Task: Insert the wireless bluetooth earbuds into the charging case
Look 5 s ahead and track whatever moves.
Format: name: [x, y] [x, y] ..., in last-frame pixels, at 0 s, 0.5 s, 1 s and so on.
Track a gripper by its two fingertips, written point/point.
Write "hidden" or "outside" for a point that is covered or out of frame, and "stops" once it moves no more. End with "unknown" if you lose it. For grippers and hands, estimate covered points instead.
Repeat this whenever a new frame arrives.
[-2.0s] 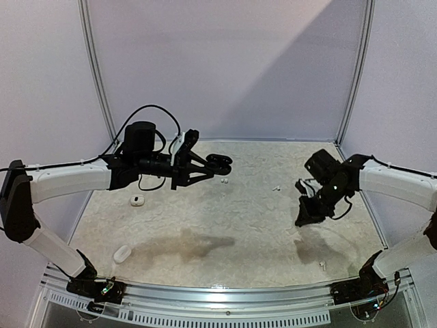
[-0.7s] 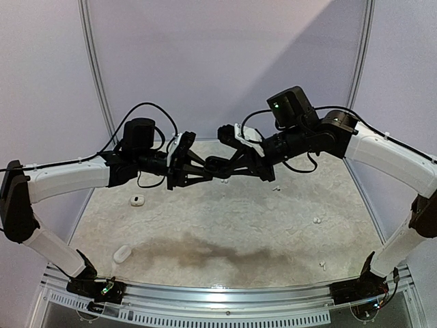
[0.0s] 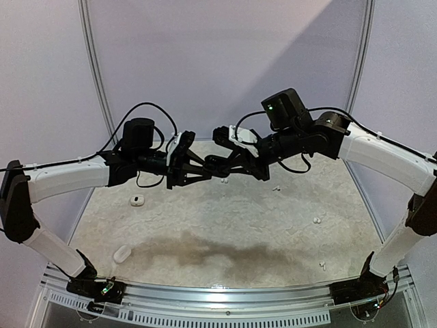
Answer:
black charging case: [217, 166] [216, 164] [216, 163] [216, 160] [217, 163] [215, 167] [207, 172] [190, 183] [185, 186] stops
robot's left gripper: [212, 169]/[211, 176] [211, 167]/[210, 174] [211, 166]/[211, 173] [211, 162]/[211, 169] [210, 166]/[210, 173] [208, 166]/[209, 174] [207, 165]/[208, 171] [186, 180]/[190, 179] [176, 192]/[187, 186] [158, 161]/[171, 169] [134, 183]/[130, 201]
robot's right gripper: [223, 171]/[224, 168] [222, 167]/[223, 162] [222, 168]/[223, 161] [225, 163]/[226, 153] [235, 145]/[239, 131] [210, 156]/[218, 147] [248, 142]/[262, 136] [274, 168]/[289, 165] [271, 169]/[287, 166] [252, 159]/[274, 153] [238, 160]/[262, 148]

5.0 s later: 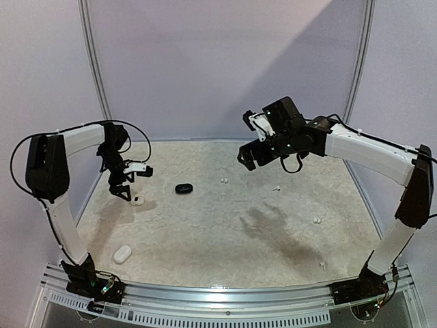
white charging case: [137, 200] [137, 200] [138, 201] [140, 191] hidden hidden hidden hidden [202, 115] stops
robot's left gripper: [133, 182]/[130, 200] [139, 192]/[134, 206] [139, 199]/[136, 208] [156, 152]/[154, 165] [184, 137]/[184, 153] [187, 136]/[188, 153] [184, 125]/[188, 158] [187, 125]/[186, 140] [198, 120]/[196, 131] [200, 122]/[199, 129] [201, 123]/[200, 130]
robot's right gripper: [239, 159]/[263, 147] [235, 162]/[259, 149] [233, 161]/[256, 147] [229, 133]/[251, 131] [194, 140]/[209, 140] [186, 146]/[193, 146] [189, 152]/[194, 151] [208, 121]/[209, 115] [204, 123]/[205, 116] stops

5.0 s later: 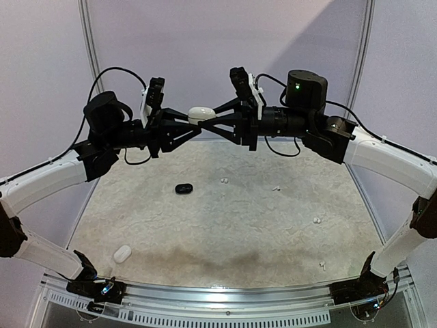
white charging case: [201, 117] [203, 124] [202, 133] [204, 146] [204, 151] [209, 148] [207, 148] [205, 146] stops
robot's left gripper: [201, 123]/[200, 130] [202, 130]/[202, 136] [201, 136]/[202, 144] [200, 151]/[200, 160] [201, 156]/[201, 163] [205, 154]/[206, 160] [202, 154]/[204, 159] stops
robot's right gripper: [204, 124]/[205, 117] [203, 137]/[209, 120] [200, 139]/[207, 122] [201, 138]/[208, 122] [200, 137]/[207, 124] [197, 128]/[205, 115] [242, 103]/[258, 104] [269, 169]/[284, 169] [272, 184]/[286, 182] [276, 188]/[290, 186] [275, 189]/[288, 187]

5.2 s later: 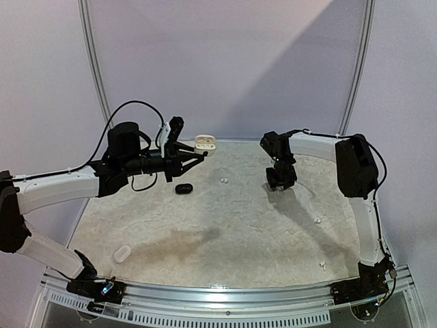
white charging case: [205, 145] [205, 147] [204, 147] [200, 135] [196, 122] [193, 112] stops
white earbud: [279, 189] [279, 189] [279, 189] [247, 157] [215, 124] [188, 97] hidden hidden [186, 104] [187, 106] [187, 109]
robot's left gripper: [200, 153]/[202, 157] [200, 154]/[202, 159] [200, 155]/[202, 159] [198, 146]/[201, 151] [193, 128]/[197, 132] [191, 120]/[195, 124] stops
robot's right gripper: [275, 189]/[285, 188] [277, 188]/[284, 188] [278, 188]/[282, 188] [267, 158]/[270, 158] [211, 73]/[215, 71] [186, 96]/[190, 93] [183, 111]/[187, 108] [184, 110]/[188, 107] [187, 102]/[191, 99] [188, 103]/[192, 100] [187, 108]/[191, 106]

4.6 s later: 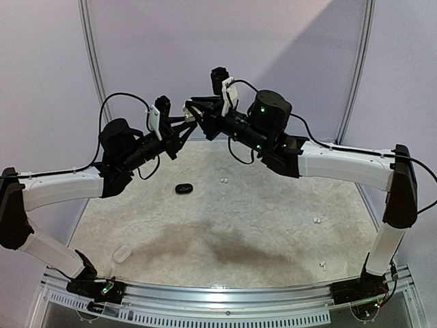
white earbud: [187, 107] [187, 110] [187, 114] [187, 115] hidden hidden [190, 118] stops
robot's left gripper: [191, 119]/[196, 123] [191, 119]/[196, 123] [191, 119]/[195, 124] [192, 122]/[196, 126] [192, 125]/[196, 128] stops
robot's right gripper: [188, 103]/[192, 101] [187, 108]/[191, 106] [187, 111]/[193, 107] [186, 111]/[192, 107] [186, 115]/[193, 110] [182, 113]/[195, 104] [243, 68]/[257, 69] [300, 205]/[315, 203] [312, 256]/[326, 251] [316, 265]/[328, 261] [316, 264]/[325, 261]

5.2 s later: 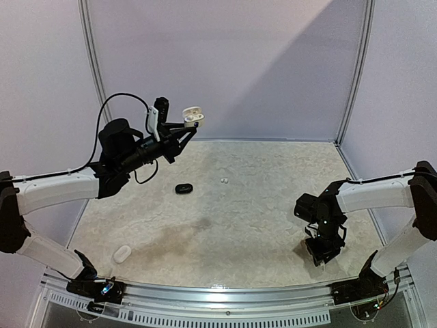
white earbud: [190, 118] [190, 118] [191, 118] [192, 116] [192, 115] [192, 116] [192, 116] [193, 114] [193, 112] stops
white earbud: [323, 265] [322, 266] [299, 218] [231, 135] [197, 103] [200, 108] stops
robot's left gripper: [191, 127]/[195, 130] [191, 127]/[195, 130] [191, 127]/[195, 130] [192, 123]/[197, 127] [193, 121]/[197, 126] [193, 121]/[197, 126] [193, 122]/[197, 127] [192, 122]/[196, 126] [192, 121]/[196, 125] [191, 118]/[195, 122] [191, 118]/[195, 122]
robot's right gripper: [317, 264]/[325, 261] [318, 265]/[324, 263] [309, 242]/[313, 241] [226, 109]/[230, 108] [196, 99]/[200, 96] [200, 105]/[204, 102] [200, 108]/[205, 105] [200, 110]/[204, 107] [199, 110]/[203, 106] [199, 106]/[203, 103] [199, 104]/[203, 101]

